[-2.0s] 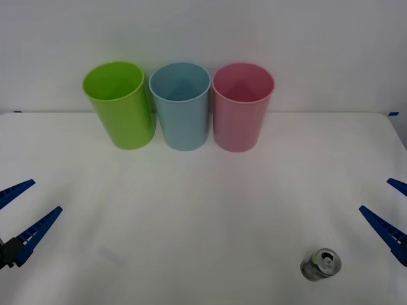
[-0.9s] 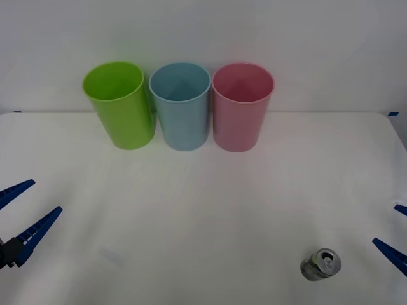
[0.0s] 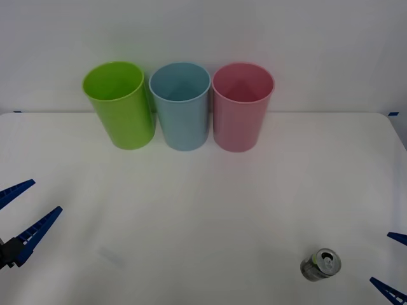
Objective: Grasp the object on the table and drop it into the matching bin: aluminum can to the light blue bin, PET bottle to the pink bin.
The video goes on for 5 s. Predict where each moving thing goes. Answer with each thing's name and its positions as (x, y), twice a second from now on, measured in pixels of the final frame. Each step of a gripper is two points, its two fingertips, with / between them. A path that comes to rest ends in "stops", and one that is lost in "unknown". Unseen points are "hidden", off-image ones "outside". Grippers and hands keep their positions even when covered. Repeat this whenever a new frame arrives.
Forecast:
aluminum can: (321, 265) (321, 265) (321, 265) (321, 265) (321, 265) (321, 265) (321, 265) (319, 265) (316, 262) (319, 245) (322, 226)
robot's right gripper: (376, 276)/(391, 235) (363, 292)/(377, 251) (346, 302)/(359, 262) (321, 292)/(337, 256) (304, 285)/(322, 250) (294, 279)/(313, 246) (292, 277)/(311, 244) (298, 265)/(307, 251) (301, 256)/(303, 255) (302, 240)/(303, 238) (307, 222)/(308, 220)

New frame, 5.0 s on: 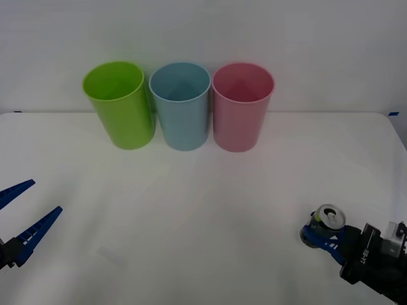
aluminum can: (322, 226) (313, 189) (296, 147) (274, 108) (251, 76) (227, 54) (204, 45) (187, 43) (182, 44) (180, 44) hidden
robot's right gripper: (307, 222)/(308, 220) (298, 185)/(299, 183) (282, 143)/(283, 141) (260, 105)/(262, 103) (236, 69)/(238, 68) (213, 49)/(214, 48) (192, 41)/(194, 40) (174, 39)/(176, 38) (170, 41)/(172, 40) (162, 46)/(181, 38) (162, 50)/(193, 34)

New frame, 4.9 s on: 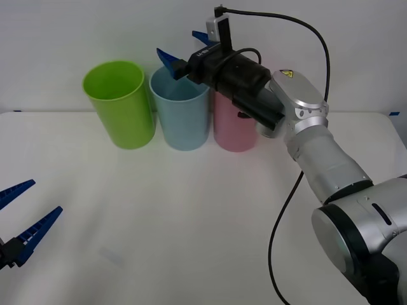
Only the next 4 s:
robot's right gripper: (159, 48)/(190, 34) (172, 54)/(201, 38) (195, 62)/(222, 42) (219, 80)/(246, 58) (248, 110)/(275, 85) (275, 142)/(302, 115) (296, 176)/(321, 146) (310, 199)/(335, 168) (325, 222)/(350, 191)

